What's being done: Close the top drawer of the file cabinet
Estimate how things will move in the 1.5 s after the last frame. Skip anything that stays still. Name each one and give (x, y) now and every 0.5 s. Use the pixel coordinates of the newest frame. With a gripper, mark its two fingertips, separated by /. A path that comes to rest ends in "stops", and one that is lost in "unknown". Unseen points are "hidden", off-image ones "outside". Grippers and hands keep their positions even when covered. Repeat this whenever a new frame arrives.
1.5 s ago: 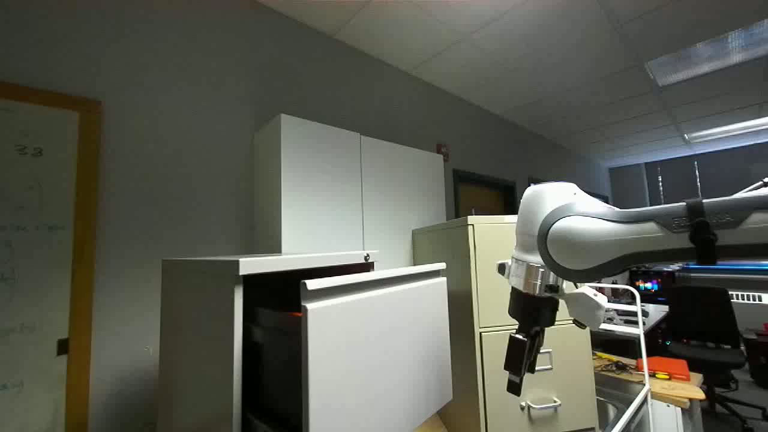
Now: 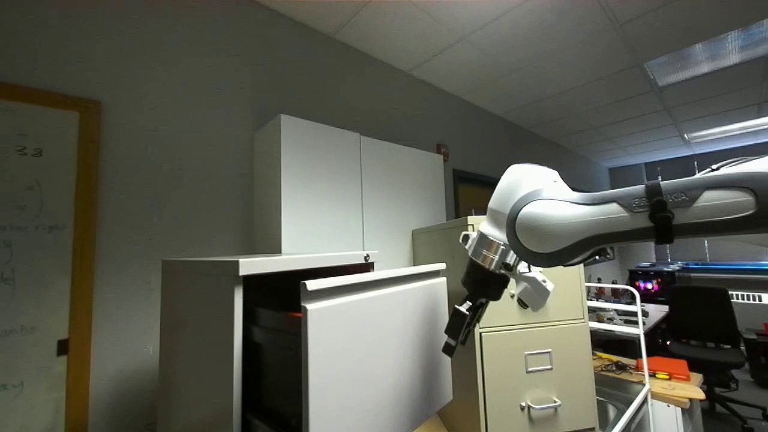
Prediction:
light gray file drawer: (356, 355) (354, 355) (342, 353) (322, 349)
black robot gripper: (445, 354)/(449, 355) (408, 320)/(412, 322) (392, 305)/(394, 308) (370, 301)/(372, 304)

